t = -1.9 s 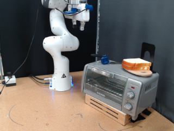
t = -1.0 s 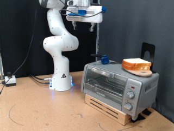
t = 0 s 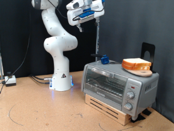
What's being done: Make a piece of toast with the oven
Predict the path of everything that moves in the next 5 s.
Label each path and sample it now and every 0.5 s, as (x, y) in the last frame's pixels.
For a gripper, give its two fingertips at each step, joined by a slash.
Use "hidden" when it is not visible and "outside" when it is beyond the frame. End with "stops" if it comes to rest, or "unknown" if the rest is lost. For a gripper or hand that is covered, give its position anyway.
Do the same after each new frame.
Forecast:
glass oven door with handle: (104, 85) (104, 85) (104, 85) (104, 85) (104, 85) (104, 85) (104, 85) (104, 85) (104, 85) (102, 87) (98, 93)
gripper: (83, 31)/(96, 26) (84, 33)/(96, 27) (84, 40)/(96, 34) (82, 41)/(93, 33) (79, 50)/(90, 43) (79, 56)/(91, 48) (80, 65)/(92, 58) (80, 70)/(91, 62) (86, 75)/(96, 68) (83, 78)/(95, 70) (69, 83)/(82, 77)

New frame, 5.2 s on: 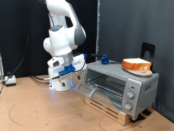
glass oven door with handle: (95, 96) (91, 109) stops
gripper: (65, 85)/(78, 80) (58, 89)/(72, 84) (48, 92)/(64, 88) (62, 83)/(75, 74) (71, 69)/(82, 58) (82, 63)/(90, 51) (95, 52)/(95, 40) (101, 49)/(99, 39) (109, 42)/(102, 37) (112, 40)/(104, 39) (111, 39)/(104, 39)

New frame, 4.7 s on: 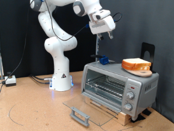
gripper: (111, 39)/(103, 40) (108, 40)/(104, 39) (105, 42)/(100, 39) (103, 39)/(97, 37) (103, 39)/(97, 37) (101, 42)/(96, 40) (101, 43)/(95, 40) (102, 49)/(96, 46) (103, 55)/(98, 52) (105, 59)/(100, 55) (107, 60)/(101, 56)

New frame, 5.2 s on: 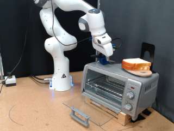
fork with blue grip block: (105, 60) (105, 60) (105, 60) (105, 59) (106, 56) (106, 51) (101, 48) (89, 47) (79, 48) (78, 49) (81, 52)
gripper: (107, 60)/(101, 56) (107, 61)/(101, 57) (107, 62)/(101, 58) (106, 62)/(103, 59) (107, 57)/(104, 56) (107, 51)/(104, 49) (101, 49)/(100, 48) (88, 49)/(88, 48) (76, 50)/(78, 49) (77, 51)/(78, 50) (77, 52)/(78, 51)

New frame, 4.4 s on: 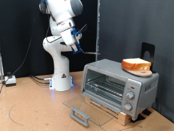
fork with blue grip block: (78, 49) (80, 52) (83, 54) (85, 57) (88, 61) (89, 61) (96, 62) (98, 62) (101, 61) (103, 61) (104, 61)
gripper: (77, 51)/(78, 49) (77, 52)/(78, 50) (81, 58)/(82, 56) (84, 59)/(83, 57) (87, 63)/(86, 60) (89, 63)/(87, 61) (96, 64)/(93, 62) (101, 64)/(99, 62) (103, 62)/(100, 60) (103, 63)/(101, 61) (104, 64)/(101, 62)

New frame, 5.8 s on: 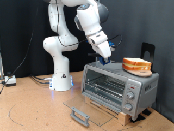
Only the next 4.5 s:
fork with blue grip block: (106, 60) (111, 60) (118, 60) (118, 60) (117, 59) (113, 57) (103, 57) (87, 59) (71, 60) (68, 62)
slice of bread: (137, 62) (137, 62) (137, 62) (137, 61) (137, 59) (134, 57) (125, 57) (109, 59) (93, 61) (89, 61)
gripper: (106, 61)/(103, 59) (112, 62)/(109, 60) (118, 61)/(115, 60) (119, 62)/(117, 61) (116, 61)/(115, 59) (112, 58)/(111, 56) (103, 59)/(103, 57) (85, 62)/(86, 60) (67, 63)/(69, 61) (69, 62)/(69, 60)

